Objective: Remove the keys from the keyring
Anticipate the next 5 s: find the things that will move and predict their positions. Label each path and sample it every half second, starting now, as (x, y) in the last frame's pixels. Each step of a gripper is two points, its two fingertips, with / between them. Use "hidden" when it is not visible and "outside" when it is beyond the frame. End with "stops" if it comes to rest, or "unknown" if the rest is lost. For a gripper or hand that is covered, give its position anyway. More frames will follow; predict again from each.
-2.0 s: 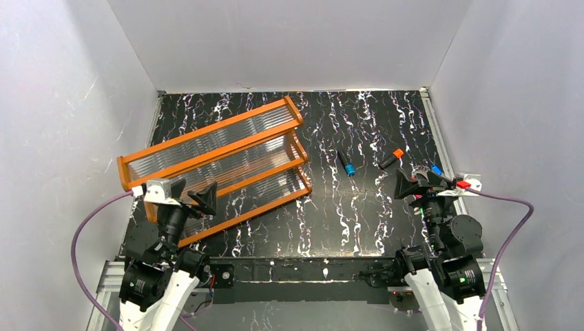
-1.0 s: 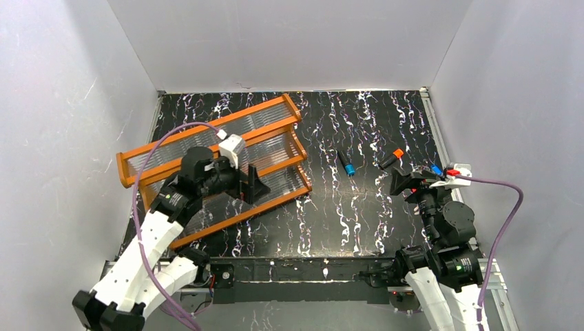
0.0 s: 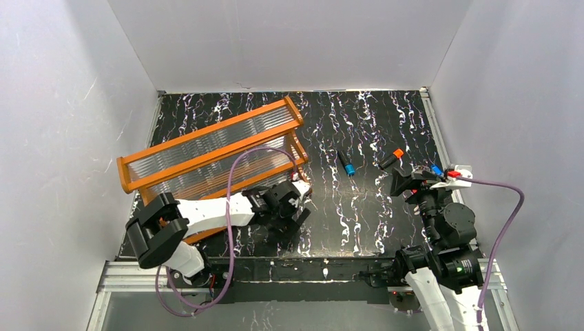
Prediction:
orange wooden tiered rack: (218, 168) (204, 156) (187, 142) (172, 131) (165, 128) (160, 127) stops
robot's left gripper: (277, 215)/(297, 231) (262, 194)/(284, 203) (248, 163)/(269, 169) (229, 153)/(251, 156) (220, 151)/(243, 153) (218, 158)/(241, 159) (237, 144)/(262, 148) (243, 150)/(269, 157) stops
robot's right gripper: (394, 168)/(423, 171) (395, 168)/(424, 171) (396, 168)/(424, 171) (395, 168)/(424, 171) (391, 168)/(419, 171) (385, 168)/(413, 174) (383, 174)/(409, 183) (398, 172)/(420, 183) (402, 177)/(418, 184) (405, 180)/(416, 184) (405, 181)/(414, 184)

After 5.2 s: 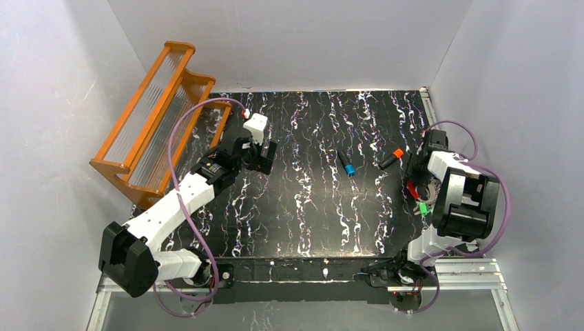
large keyring with red grip and tagged keys: (422, 190) (405, 193) (367, 205) (331, 205) (305, 196) stops
robot's left gripper: (247, 149)/(272, 158) (247, 148)/(272, 157) (244, 148)/(270, 156) (229, 146)/(256, 150) (224, 147)/(251, 149) (249, 162)/(273, 166) (251, 180)/(275, 184) (254, 187)/(277, 189) (268, 190)/(289, 188) (289, 194)/(305, 187) (298, 192)/(300, 190)
robot's right gripper: (404, 181)/(412, 184) (388, 181)/(393, 182) (352, 201)/(357, 202) (290, 192)/(295, 191) (291, 188)/(304, 185) (316, 198)/(329, 196) (309, 192)/(322, 189) (308, 191)/(319, 188) (316, 191)/(322, 190) (313, 192)/(319, 192) (311, 193)/(317, 193)

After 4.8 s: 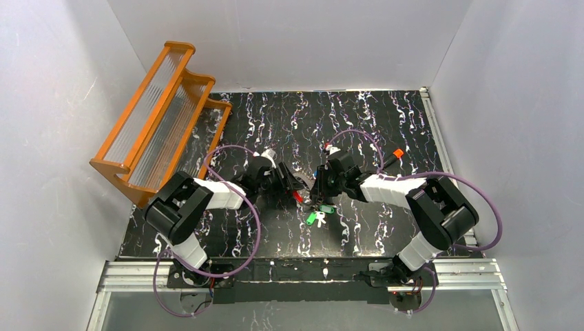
large keyring with red grip and tagged keys: (308, 194) (308, 191) (308, 158) (308, 158) (303, 159) (292, 155) (293, 154) (296, 155) (297, 155) (295, 157) (292, 158)
robot's left gripper: (296, 192)/(304, 187) (302, 184)/(302, 184) (305, 155)/(305, 155) (304, 157)/(305, 157) (299, 157)/(299, 157) (289, 151)/(289, 151) (291, 151)/(291, 152) (294, 153)/(294, 153) (294, 152)/(294, 152) (289, 148)/(289, 148) (285, 152)/(285, 152)
robot's right gripper: (312, 192)/(317, 192) (310, 188)/(319, 188) (316, 181)/(331, 176) (315, 192)/(326, 185) (313, 191)/(330, 179) (311, 193)/(324, 176) (295, 197)/(305, 182) (286, 190)/(295, 178) (288, 185)/(293, 179) (290, 184)/(290, 183) (299, 185)/(300, 184)

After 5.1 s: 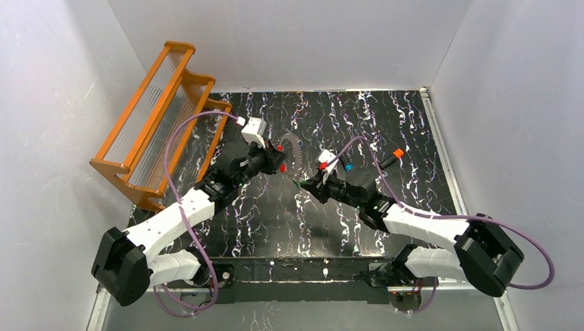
large keyring with red grip and tagged keys: (291, 158) (290, 161) (299, 192) (304, 198) (308, 198) stops
robot's left gripper: (285, 152)/(285, 152) (276, 158)/(281, 159) (263, 161)/(278, 166) (275, 162)/(290, 172) (293, 174)/(301, 183) (299, 182)/(303, 188) (305, 185)/(305, 185) (306, 185)/(306, 185) (306, 180)/(306, 180) (306, 181)/(306, 181) (301, 179)/(302, 183)
robot's right gripper: (302, 183)/(303, 183) (305, 179)/(305, 178) (306, 178)/(306, 178) (306, 180)/(307, 179) (306, 180)/(306, 179) (305, 181)/(305, 180) (307, 182)/(307, 181) (315, 188)/(315, 188) stops

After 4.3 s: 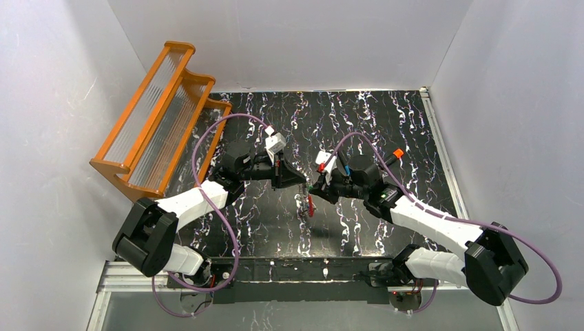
robot's left gripper: (306, 180)/(306, 180) (304, 179)/(304, 179) (297, 176)/(301, 186) (297, 176)/(301, 187) (295, 169)/(301, 182) (294, 163)/(301, 178) (293, 167)/(301, 179) (289, 167)/(297, 181) (301, 180)/(305, 193) stops

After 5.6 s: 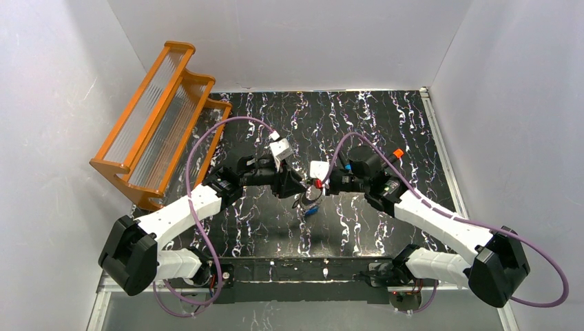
robot's left gripper: (303, 182)/(306, 189) (304, 183)/(307, 188) (307, 185)/(310, 188) (308, 186)/(310, 188) (310, 186)/(310, 186) (310, 193)/(310, 193) (303, 190)/(303, 190) stops
robot's right gripper: (307, 182)/(307, 181) (308, 180)/(309, 179) (310, 181)/(310, 180) (310, 180)/(310, 179) (310, 180)/(311, 179) (308, 184)/(310, 171) (313, 182)/(321, 162) (312, 192)/(318, 175) (310, 190)/(313, 178) (305, 192)/(306, 185) (303, 190)/(304, 184)

